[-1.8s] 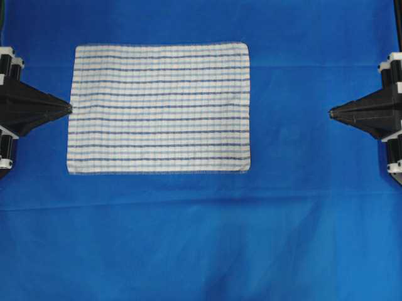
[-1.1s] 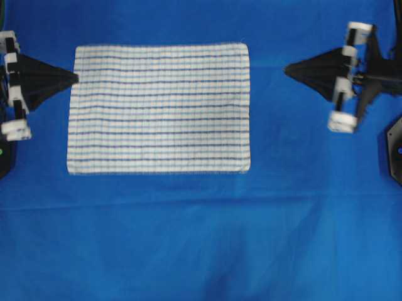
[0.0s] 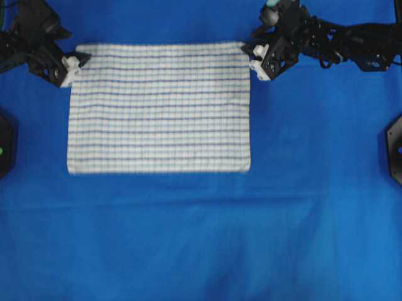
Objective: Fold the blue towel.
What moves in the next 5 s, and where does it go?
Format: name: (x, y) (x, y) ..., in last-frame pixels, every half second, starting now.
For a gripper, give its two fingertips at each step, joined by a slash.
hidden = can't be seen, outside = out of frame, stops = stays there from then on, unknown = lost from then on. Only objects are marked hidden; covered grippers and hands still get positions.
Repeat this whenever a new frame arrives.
blue-striped white towel: (160, 109) (160, 109) (160, 108) (160, 109) (160, 119) (159, 135) (158, 140) (159, 142) stops
robot's left gripper: (70, 32)/(93, 58) (72, 35)/(91, 57) (83, 50)/(85, 53) (78, 47)/(81, 50) (88, 89)/(89, 92) (75, 132)/(75, 136) (69, 146)/(69, 150) (69, 136)/(71, 163) (68, 114)/(74, 143) (69, 105)/(80, 131) (74, 103)/(86, 127)
robot's right gripper: (240, 54)/(257, 30) (236, 53)/(250, 34) (239, 52)/(245, 43) (238, 44)/(244, 35) (238, 82)/(243, 71) (246, 132)/(248, 119) (250, 153)/(252, 140) (245, 168)/(249, 133) (240, 134)/(249, 100) (239, 113)/(251, 82) (233, 116)/(245, 87)

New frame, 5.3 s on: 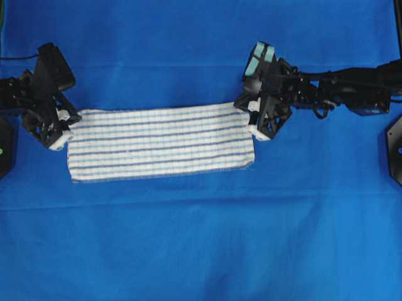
blue-striped white towel: (161, 142) (161, 142) (161, 125) (168, 112) (183, 86) (210, 96) (224, 103) (228, 107) (217, 107) (206, 109) (202, 108)
robot's left gripper: (78, 113)/(81, 119) (77, 116)/(79, 119) (73, 105)/(75, 107) (85, 122)/(86, 126) (142, 154)/(142, 158) (212, 186)/(212, 190) (260, 196)/(260, 200) (234, 194)/(234, 198) (202, 191)/(202, 194) (193, 181)/(194, 209) (158, 167)/(158, 196)
robot's right gripper: (237, 111)/(241, 99) (237, 110)/(241, 100) (241, 94)/(245, 83) (236, 71)/(241, 60) (227, 21)/(233, 11) outside (235, 4)/outside (221, 8)/outside (196, 6)/outside (195, 11)/outside (213, 21)/outside

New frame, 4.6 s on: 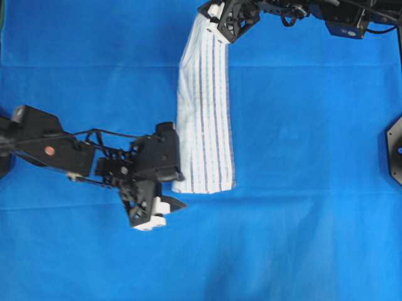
blue-striped white towel: (205, 109) (202, 108) (199, 107) (196, 107) (196, 107) (196, 107) (196, 107) (197, 107) (197, 108) (197, 121) (196, 136)
robot's left gripper: (186, 179)/(188, 208) (152, 156)/(153, 186) (129, 92)/(133, 122) (133, 67)/(143, 97) (149, 12)/(172, 38) (162, 11)/(185, 33) (178, 22)/(185, 29) (180, 29)/(182, 31) (177, 28)/(179, 30) (177, 63)/(179, 67) (177, 132)/(177, 136)
robot's right gripper: (194, 14)/outside (219, 29)/outside (251, 89)/(261, 53) (244, 61)/(258, 27) (231, 30)/(252, 2) (220, 34)/(240, 9) (219, 30)/(229, 19) (219, 32)/(226, 24) (219, 29)/(226, 19) (226, 59)/(232, 48) (228, 119)/(232, 107)

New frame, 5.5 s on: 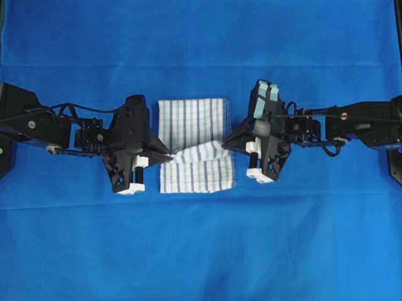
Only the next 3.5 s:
robot's left gripper: (170, 156)/(170, 160) (170, 165)/(170, 169) (167, 155)/(166, 180) (144, 141)/(141, 170) (84, 118)/(78, 152) (49, 102)/(46, 135) (52, 110)/(50, 140) (53, 110)/(50, 141)
robot's right gripper: (227, 150)/(229, 137) (228, 160)/(230, 147) (224, 180)/(228, 144) (234, 172)/(235, 130) (303, 143)/(301, 96) (342, 137)/(343, 93) (337, 146)/(337, 106) (336, 146)/(337, 106)

